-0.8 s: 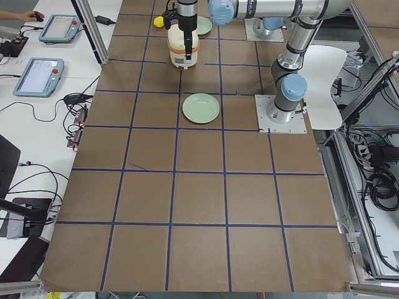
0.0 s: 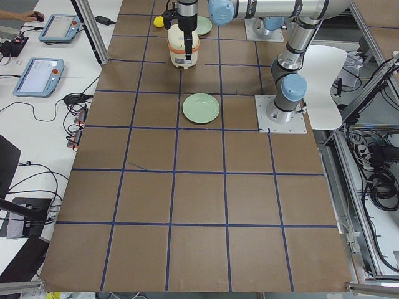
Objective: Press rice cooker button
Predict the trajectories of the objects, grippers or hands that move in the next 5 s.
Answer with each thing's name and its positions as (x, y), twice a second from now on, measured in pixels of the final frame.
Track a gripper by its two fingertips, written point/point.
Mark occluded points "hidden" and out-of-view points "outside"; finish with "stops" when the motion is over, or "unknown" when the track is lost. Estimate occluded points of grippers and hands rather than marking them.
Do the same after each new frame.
left black gripper: (185, 15)/(185, 12) (184, 17)/(184, 16) (183, 20)/(183, 19) (183, 22)/(183, 22) (183, 25)/(183, 24) (183, 27)/(183, 27) (183, 29)/(183, 29) (183, 30)/(183, 29) (183, 28)/(183, 27) (183, 24)/(183, 23) (183, 19)/(183, 19)

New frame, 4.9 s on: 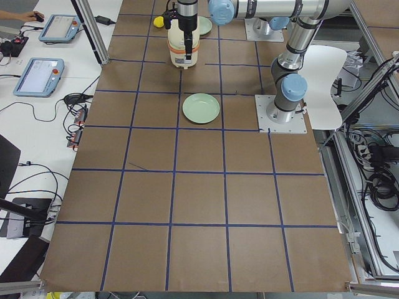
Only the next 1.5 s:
left black gripper: (183, 20)/(183, 19) (184, 17)/(184, 16) (185, 14)/(185, 13) (185, 12)/(185, 11)

